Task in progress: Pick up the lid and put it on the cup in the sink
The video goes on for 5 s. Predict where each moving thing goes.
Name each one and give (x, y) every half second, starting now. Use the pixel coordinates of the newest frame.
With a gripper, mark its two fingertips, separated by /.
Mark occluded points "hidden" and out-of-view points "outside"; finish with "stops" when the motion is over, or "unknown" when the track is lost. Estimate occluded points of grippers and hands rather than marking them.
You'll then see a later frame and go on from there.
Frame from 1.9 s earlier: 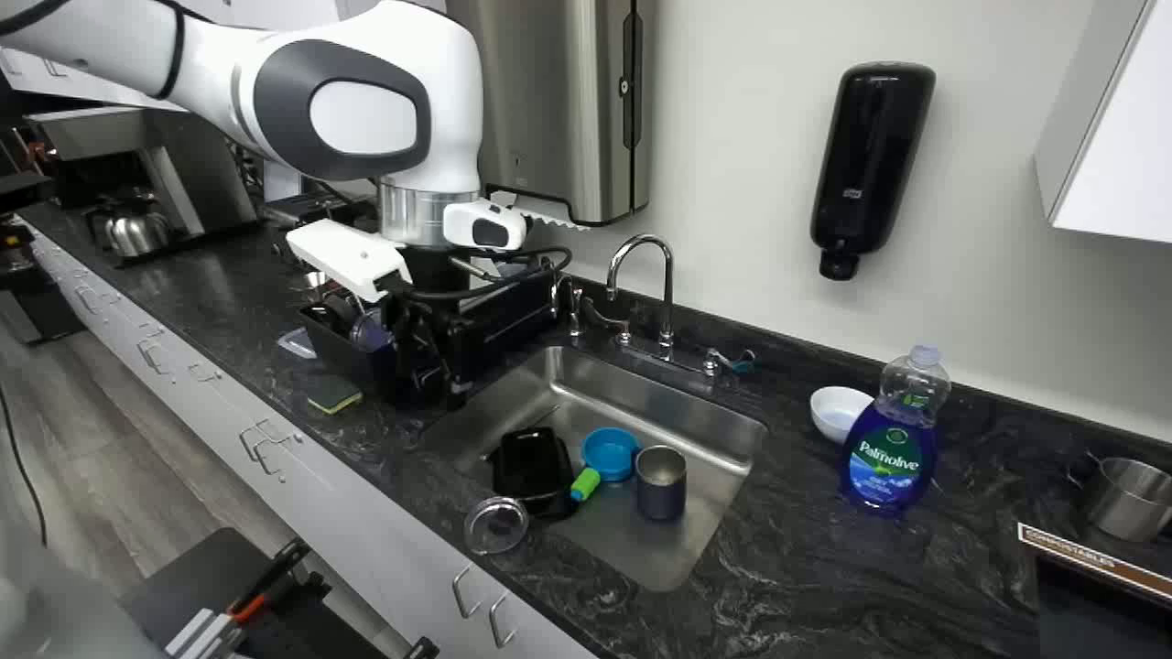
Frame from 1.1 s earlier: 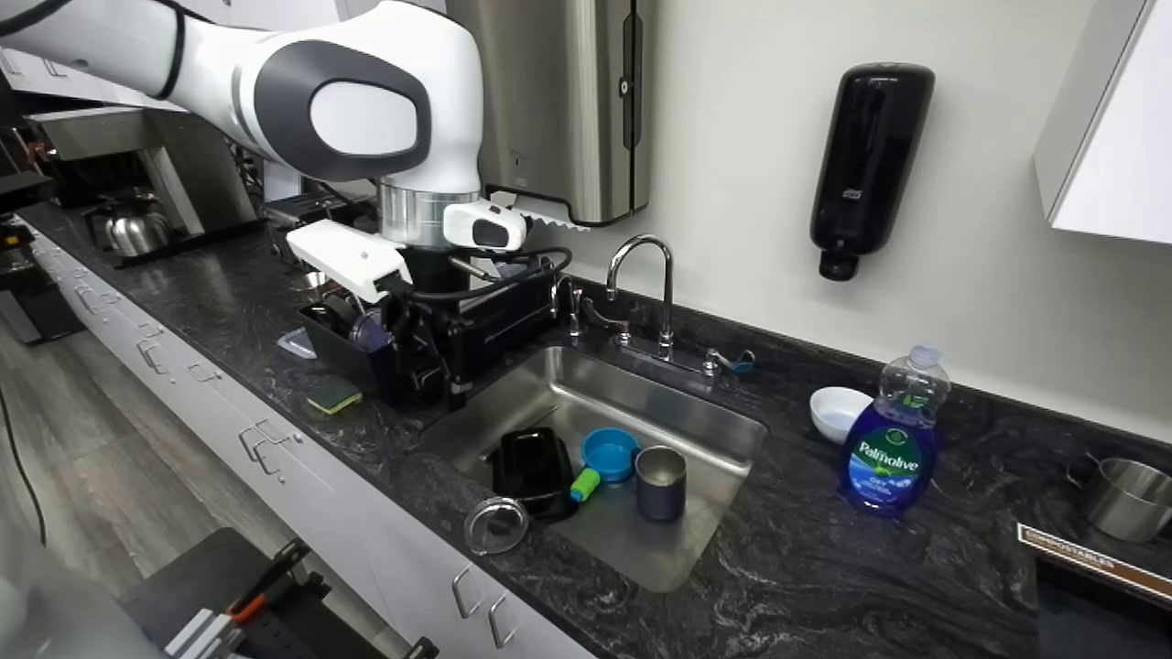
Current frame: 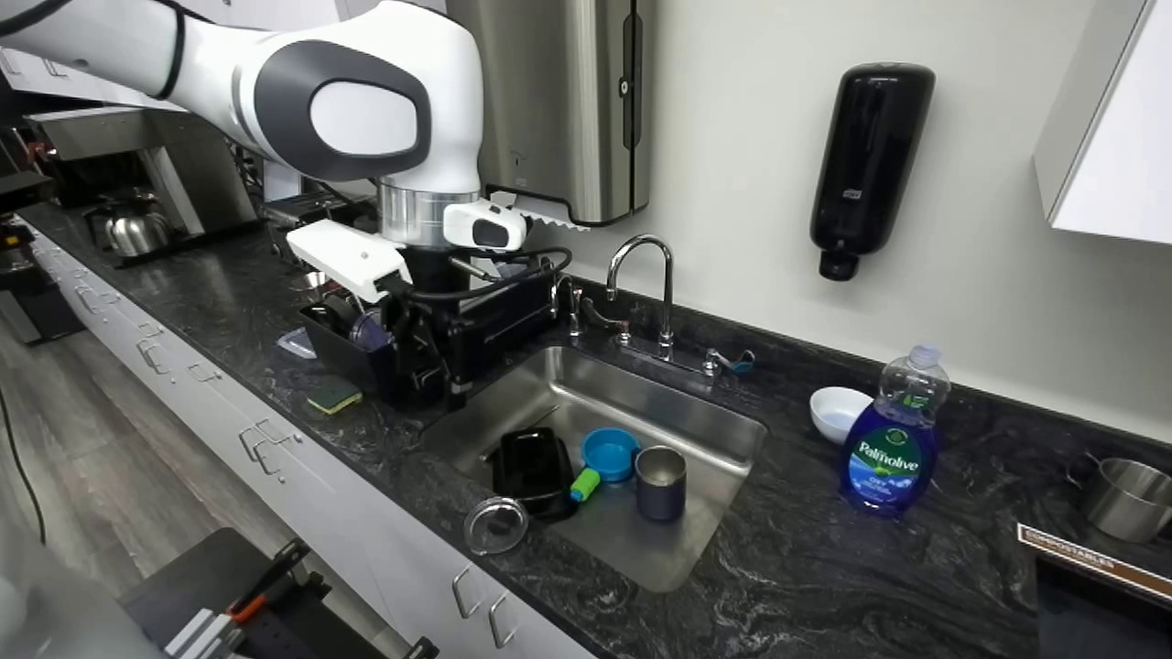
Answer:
gripper: (459, 405)/(413, 373) (459, 405)/(413, 373) (459, 405)/(413, 373) (459, 405)/(413, 373) (459, 405)/(413, 373) (459, 405)/(413, 373) (459, 405)/(413, 373) (459, 405)/(413, 373) (481, 403)/(433, 373) (521, 443)/(471, 415) (525, 470)/(472, 443)

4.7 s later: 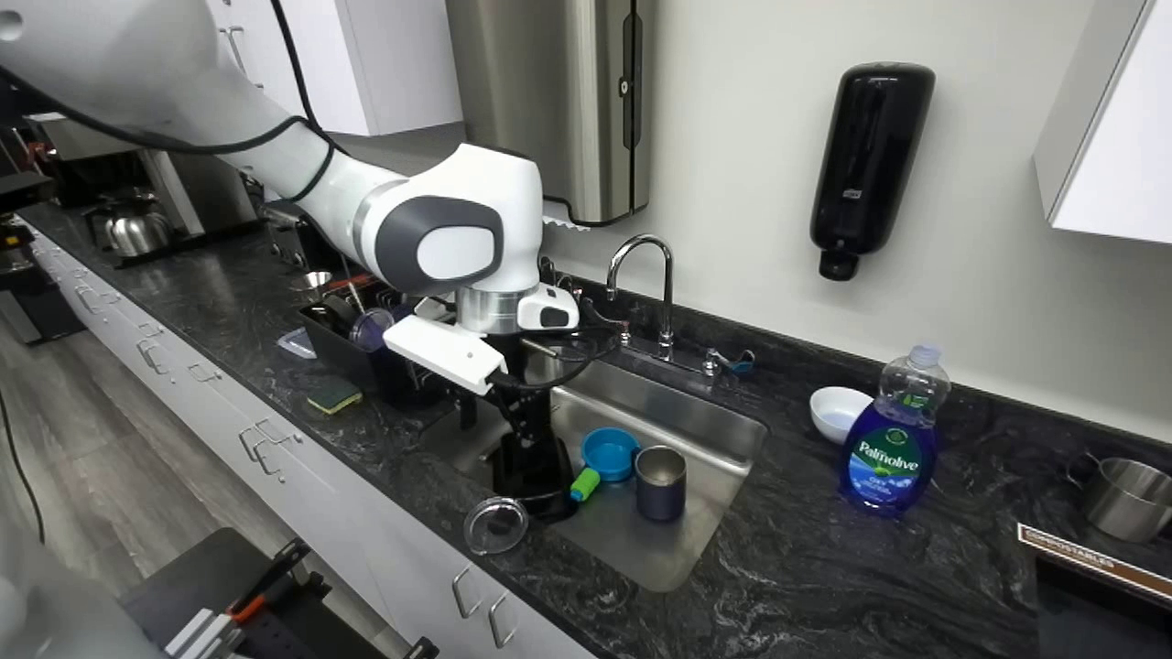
gripper: (525, 453)/(474, 427) (527, 476)/(473, 448) (534, 497)/(480, 469) (537, 512)/(484, 482) (534, 511)/(481, 482) (527, 519)/(472, 498) (554, 517)/(496, 503) (560, 510)/(500, 504) (554, 513)/(494, 505) stops

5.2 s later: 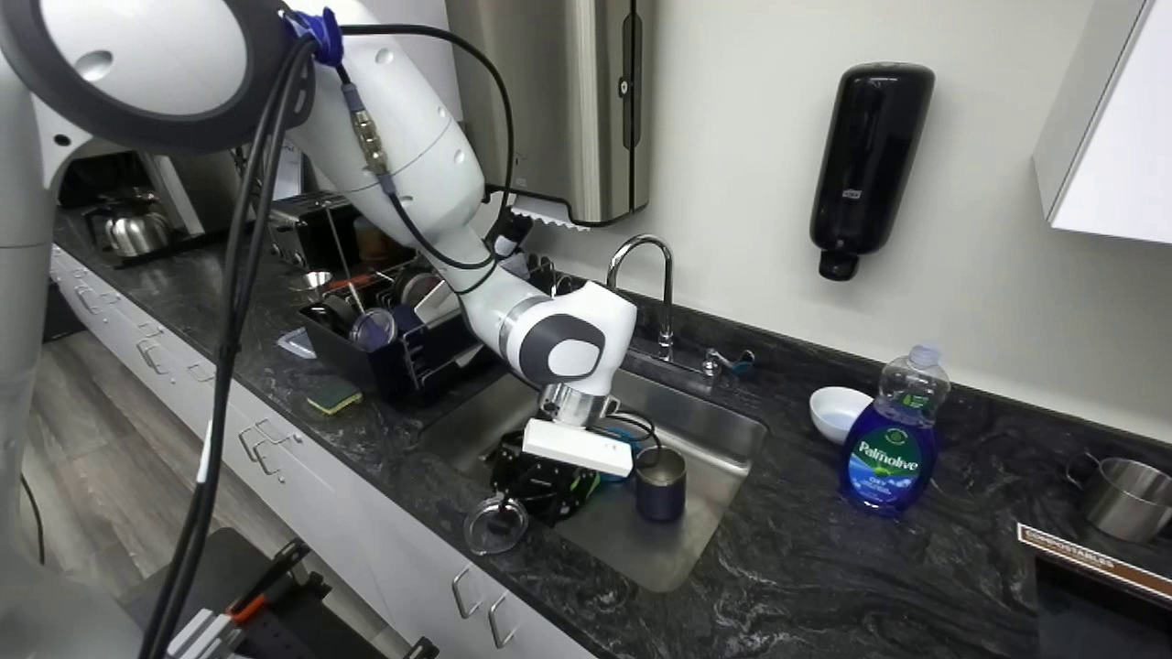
clear round lid: (496, 525) (498, 520) (497, 514) (504, 488) (519, 453) (551, 432) (592, 434) (608, 446) (610, 449) (649, 457) (654, 458)
gripper: (552, 521)/(506, 512) (539, 519)/(523, 516) (529, 519)/(524, 518) (539, 500)/(533, 497) (543, 463)/(539, 459) (564, 450)/(561, 445) (603, 451)/(601, 446) (623, 454)/(621, 449) (633, 461)/(632, 456) (649, 467)/(648, 462) (657, 468)/(657, 463)

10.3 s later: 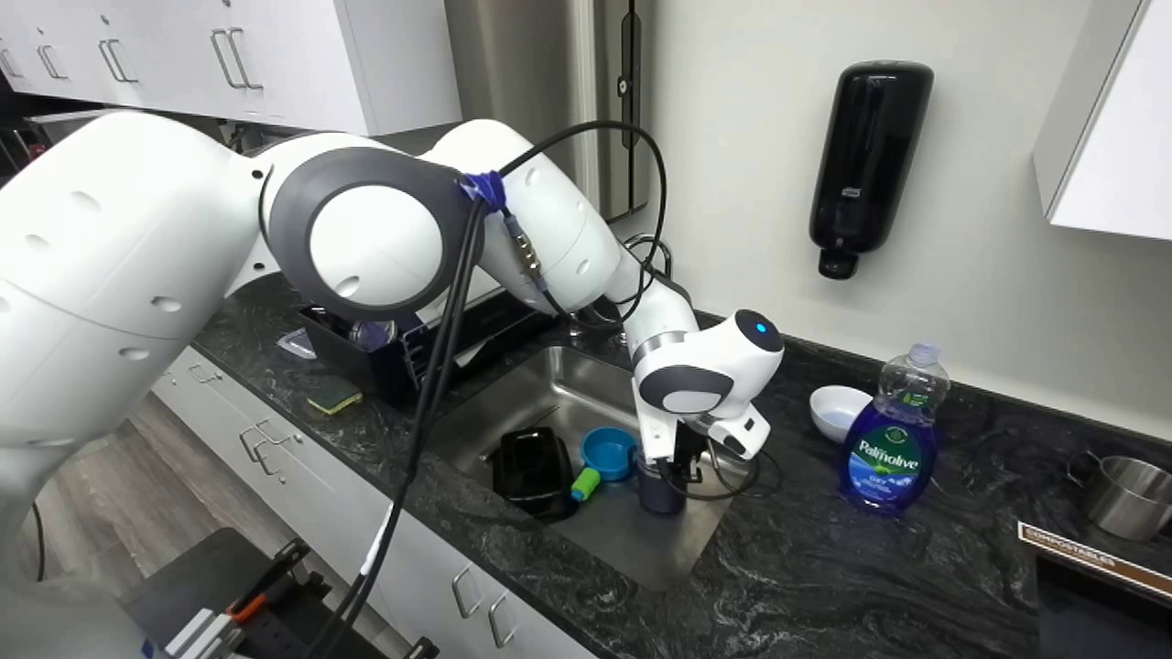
gripper: (669, 479)/(666, 464) (674, 495)/(662, 456) (686, 499)/(666, 456) (706, 466)/(674, 430) (680, 437)/(660, 422) (663, 436)/(662, 435) (662, 441)/(662, 441) (667, 446)/(666, 445) stops

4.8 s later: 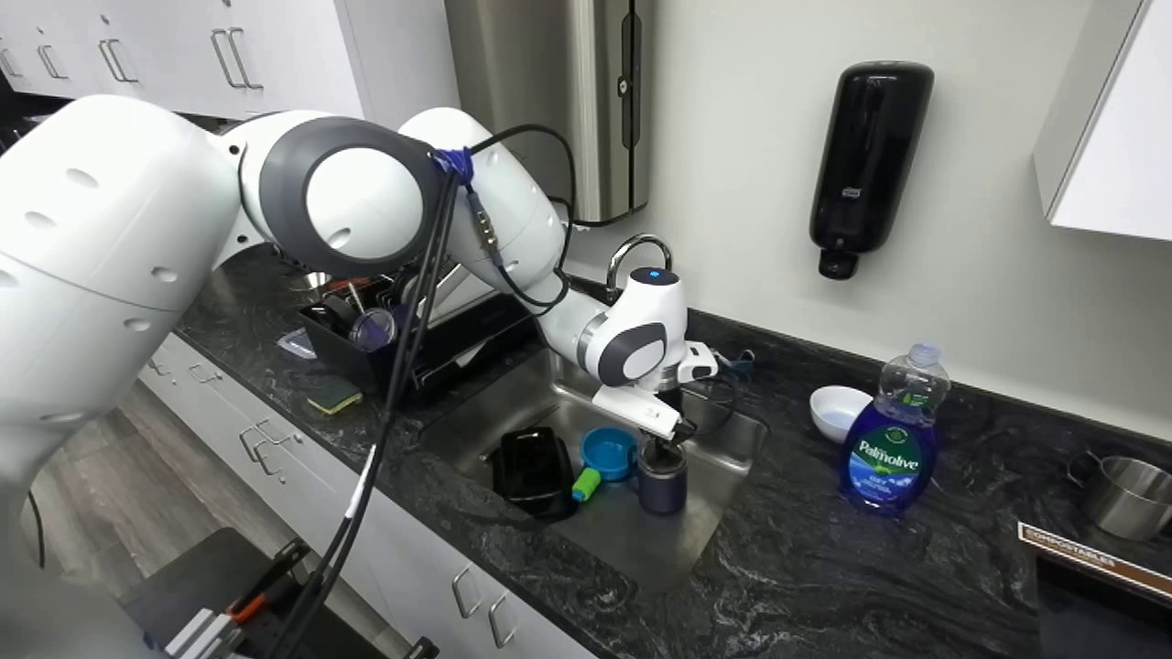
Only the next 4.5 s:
gripper: (664, 452)/(663, 452) (665, 452)/(665, 452) (665, 452)/(665, 452) (665, 452)/(665, 452) (676, 462)/(676, 462) (674, 458)/(673, 458) (660, 447)/(660, 447) (636, 432)/(634, 430) (614, 434)/(588, 418) (590, 447)/(549, 418)

